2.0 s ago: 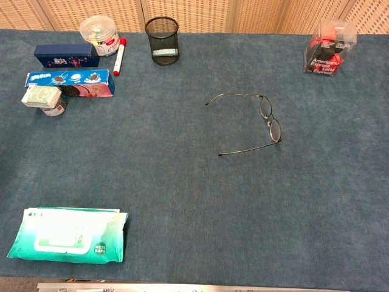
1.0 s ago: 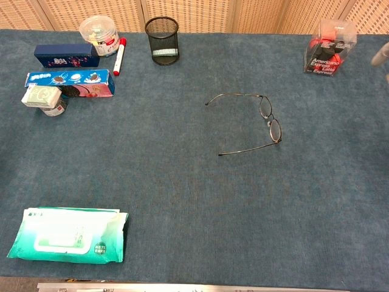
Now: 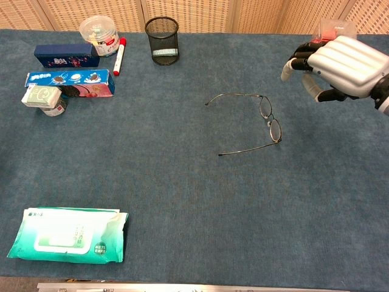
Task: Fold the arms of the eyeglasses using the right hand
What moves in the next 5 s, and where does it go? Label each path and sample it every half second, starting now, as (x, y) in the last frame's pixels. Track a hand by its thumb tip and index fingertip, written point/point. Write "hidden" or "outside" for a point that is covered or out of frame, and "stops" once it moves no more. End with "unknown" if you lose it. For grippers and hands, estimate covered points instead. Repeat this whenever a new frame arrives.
thin-framed eyeglasses: (255, 121) (255, 121) (255, 121) (256, 121) (257, 121) (274, 116) (283, 113) stops
right robot hand: (305, 77)/(284, 80) (300, 92)/(278, 97) (296, 101)/(276, 108) (292, 112)/(272, 119) (294, 117)/(277, 125) (303, 120)/(287, 129) (309, 117)/(293, 126) (317, 100)/(298, 108) (314, 82)/(290, 77) (287, 105)/(256, 55) (282, 116)/(249, 66)

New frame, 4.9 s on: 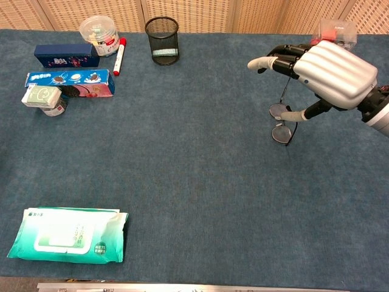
right robot hand: (282, 116)/(249, 66) (282, 116)/(251, 68) (287, 113)/(257, 67) (288, 111)/(261, 65) (287, 109)/(261, 64) (285, 106)/(258, 62) (283, 97)/(254, 55) (281, 96)/(249, 59) (283, 100)/(252, 65) (284, 102)/(254, 68) (280, 105)/(251, 72)

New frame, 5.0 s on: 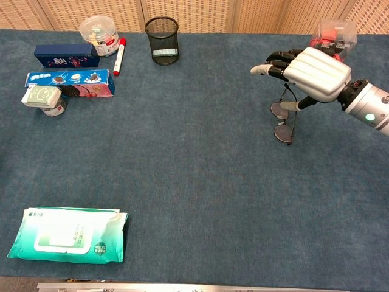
right robot hand: (280, 105)/(251, 72) (279, 110)/(250, 78) (279, 100)/(251, 69) (280, 94)/(253, 66) (281, 95)/(255, 69) (281, 99)/(255, 74) (282, 104)/(256, 80) (283, 108)/(257, 84) (282, 108)/(257, 83) (282, 102)/(256, 75) (284, 82)/(259, 48)

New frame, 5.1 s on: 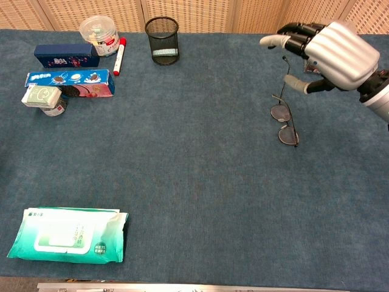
thin-framed eyeglasses: (285, 115) (285, 115) (285, 115) (285, 115) (285, 115) (281, 116) (275, 118) (275, 120) stops
right robot hand: (284, 78)/(260, 42) (294, 38)/(277, 0) (295, 44)/(281, 0) (293, 42)/(282, 0) (284, 51)/(273, 2) (280, 64)/(269, 12) (280, 80)/(267, 27) (278, 94)/(261, 44) (274, 100)/(255, 51) (275, 96)/(258, 47) (282, 99)/(265, 49)

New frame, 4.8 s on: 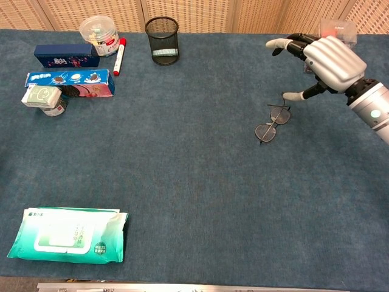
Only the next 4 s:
right robot hand: (283, 96)/(266, 45) (281, 104)/(263, 56) (278, 111)/(259, 65) (274, 115)/(255, 72) (275, 119)/(256, 78) (275, 121)/(257, 81) (297, 103)/(283, 54) (339, 90)/(337, 33) (376, 89)/(388, 33)

